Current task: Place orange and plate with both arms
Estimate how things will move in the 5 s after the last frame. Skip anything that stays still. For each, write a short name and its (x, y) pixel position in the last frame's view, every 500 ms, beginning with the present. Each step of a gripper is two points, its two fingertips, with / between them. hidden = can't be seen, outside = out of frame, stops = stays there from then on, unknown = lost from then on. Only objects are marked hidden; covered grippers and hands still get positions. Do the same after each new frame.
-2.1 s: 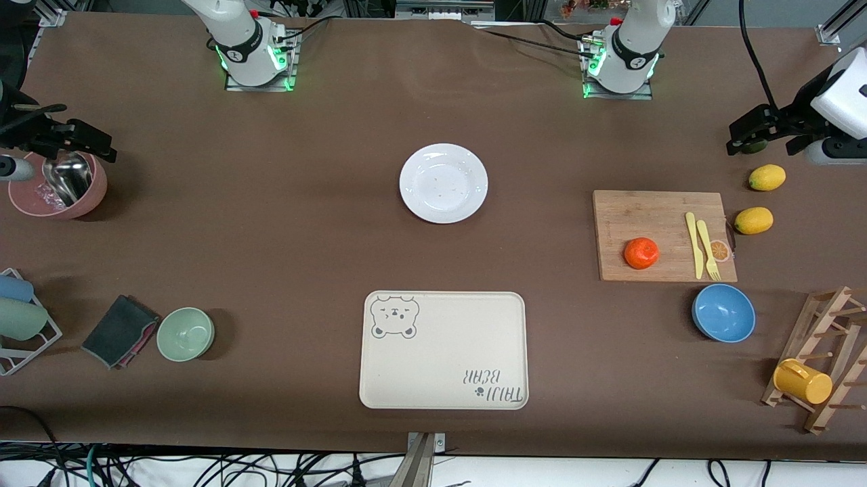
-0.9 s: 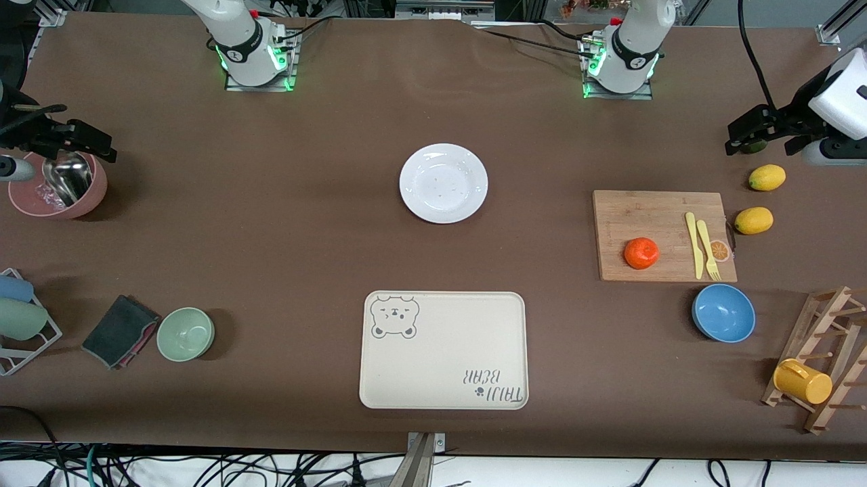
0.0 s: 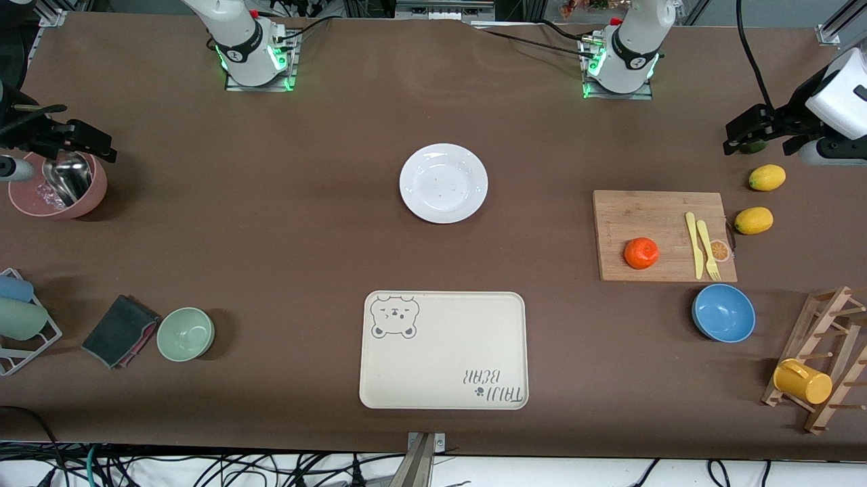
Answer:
robot's left gripper: (727, 149)/(783, 150) (724, 149)/(779, 150) (723, 148)/(778, 150) (721, 148)/(776, 150) (715, 147)/(770, 148) (713, 145)/(768, 147) (708, 144)/(764, 147) (724, 164)/(776, 163) (679, 219)/(724, 219) (657, 241)/(696, 240) (637, 248)/(674, 246)

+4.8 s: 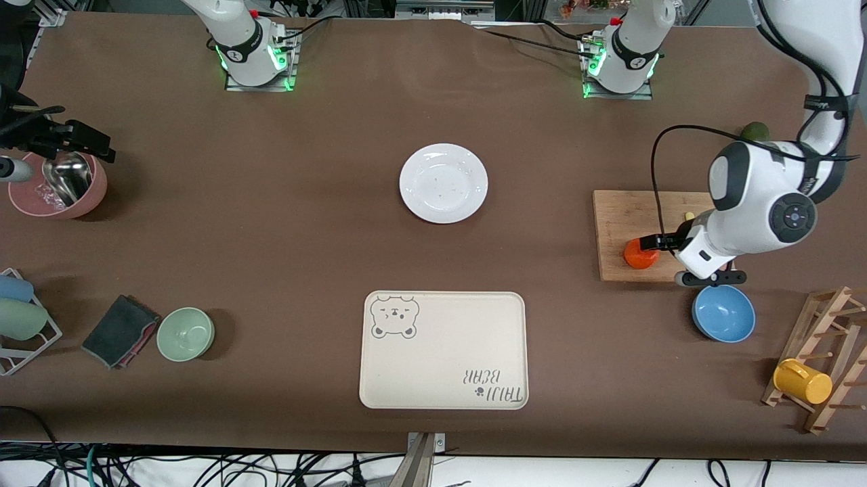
orange: (641, 253) (641, 253) (641, 253) (639, 252) (635, 250) (592, 237) (509, 212) (457, 188) (443, 177) stops
robot's left gripper: (643, 246)/(681, 245) (631, 251)/(667, 250) (626, 255)/(661, 254) (625, 258)/(654, 257) (631, 257)/(660, 256) (567, 237)/(597, 239) (490, 216)/(518, 216) (443, 190)/(471, 188) (427, 168)/(453, 165) (429, 177)/(456, 173) (470, 209)/(505, 200)
robot's right gripper: (58, 155)/(111, 158) (58, 155)/(111, 158) (58, 155)/(111, 158) (57, 155)/(111, 158) (57, 155)/(110, 158) (57, 155)/(110, 158) (57, 155)/(110, 158) (57, 155)/(110, 158) (70, 160)/(122, 162) (191, 187)/(232, 179) (289, 200)/(322, 195)

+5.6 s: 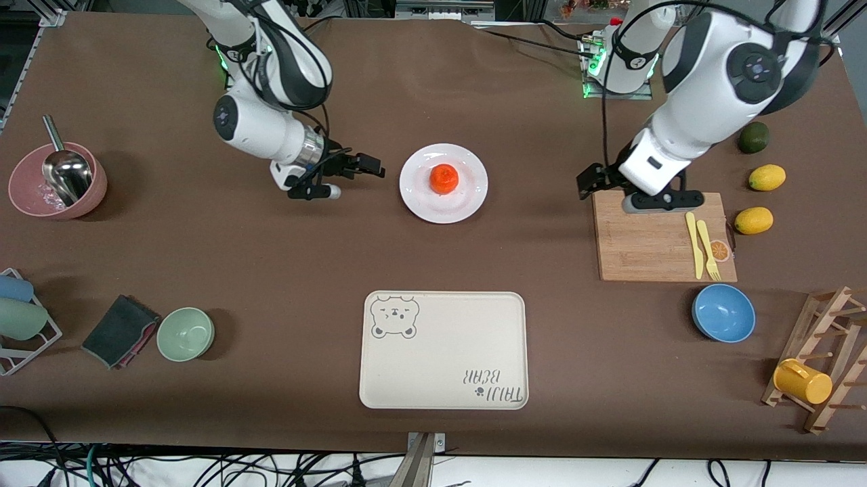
orange: (443, 179) (443, 179) (443, 179) (446, 179) (447, 180) (450, 184) (453, 194) (456, 223) (452, 274) (451, 321) (453, 330)
white plate: (443, 183) (443, 183) (443, 183) (446, 184) (447, 184) (450, 187) (450, 194) (451, 223) (448, 273) (448, 320) (451, 328)
robot's left gripper: (583, 194)/(625, 193) (661, 169)/(710, 168) (698, 155)/(751, 155) (699, 175)/(751, 174) (706, 188)/(759, 187) (713, 181)/(767, 179) (719, 180)/(773, 177) (737, 181)/(791, 176) stops
robot's right gripper: (354, 176)/(383, 174) (379, 173)/(404, 174) (388, 176)/(411, 177) (405, 180)/(428, 180) (407, 185)/(424, 183) (418, 189)/(420, 188) (416, 192)/(419, 191) (419, 215)/(421, 214) (414, 260)/(415, 260) (414, 309)/(415, 309) (423, 318)/(425, 319)

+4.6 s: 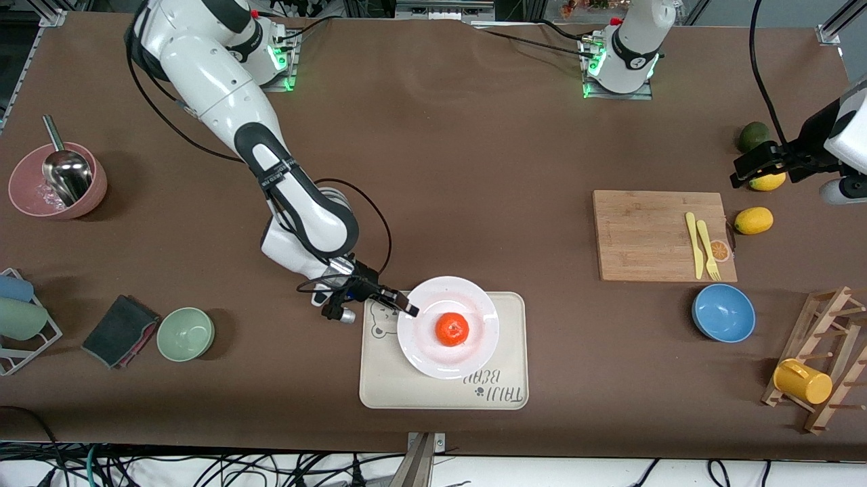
robot's right gripper: (415, 313)/(417, 313) (423, 318)/(425, 318) (422, 317)/(424, 318) (412, 321)/(428, 321) (403, 326)/(426, 322) (393, 329)/(418, 319) (330, 289)/(355, 271) (231, 242)/(263, 223) (163, 205)/(207, 194) (113, 196)/(160, 190) (64, 160)/(116, 162)

